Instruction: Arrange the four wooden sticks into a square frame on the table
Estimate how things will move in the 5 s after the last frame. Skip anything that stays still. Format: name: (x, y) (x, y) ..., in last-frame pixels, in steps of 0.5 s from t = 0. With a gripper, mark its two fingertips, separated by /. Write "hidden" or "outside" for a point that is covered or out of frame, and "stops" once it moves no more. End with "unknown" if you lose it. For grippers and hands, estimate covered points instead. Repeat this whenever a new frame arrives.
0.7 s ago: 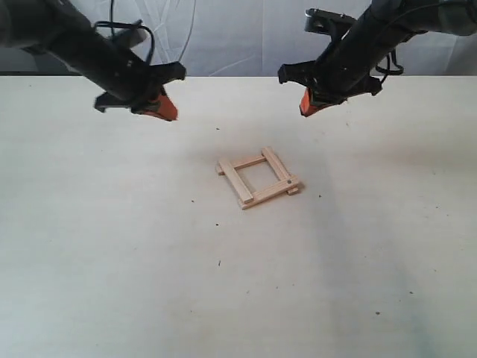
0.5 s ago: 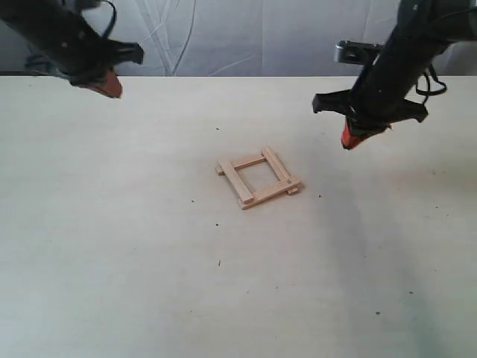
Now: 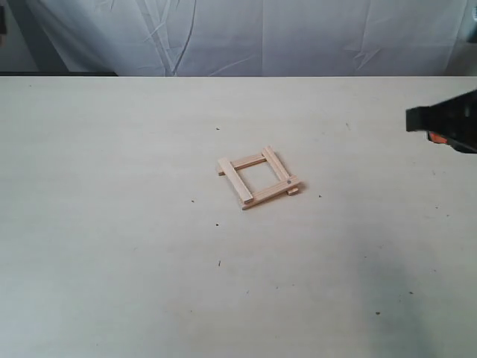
robot's right gripper: (434, 128)/(434, 128) outside outside outside outside stops

